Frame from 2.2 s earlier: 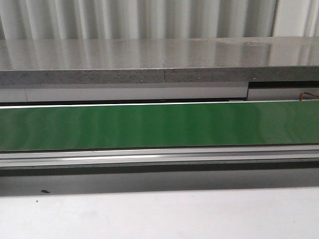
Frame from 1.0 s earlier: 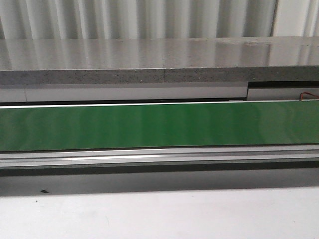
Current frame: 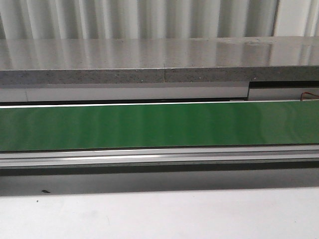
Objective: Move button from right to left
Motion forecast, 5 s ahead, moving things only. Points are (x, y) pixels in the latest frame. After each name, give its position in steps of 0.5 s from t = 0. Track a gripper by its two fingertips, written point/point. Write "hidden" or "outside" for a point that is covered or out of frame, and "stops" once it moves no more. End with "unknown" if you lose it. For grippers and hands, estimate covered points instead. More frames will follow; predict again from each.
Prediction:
yellow-capped push button with blue base: hidden hidden hidden hidden hidden hidden hidden hidden hidden (318, 113) (296, 114)

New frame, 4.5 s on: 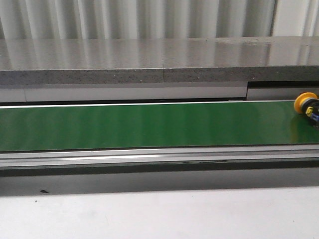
yellow-capped push button with blue base: (318, 113) (296, 114) (272, 115) (247, 116) (223, 117) (198, 118) (172, 118) (146, 118) (121, 119) (97, 120) (78, 110)
robot's left gripper: outside outside outside outside outside outside outside (2, 105)/(50, 91) (66, 121)/(112, 114) (71, 144)/(115, 144) (84, 135)/(104, 135)

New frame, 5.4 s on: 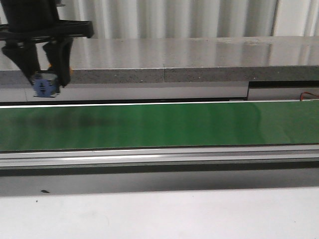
robot's left gripper: (48, 103)/(68, 103) outside outside outside outside outside outside outside outside stops

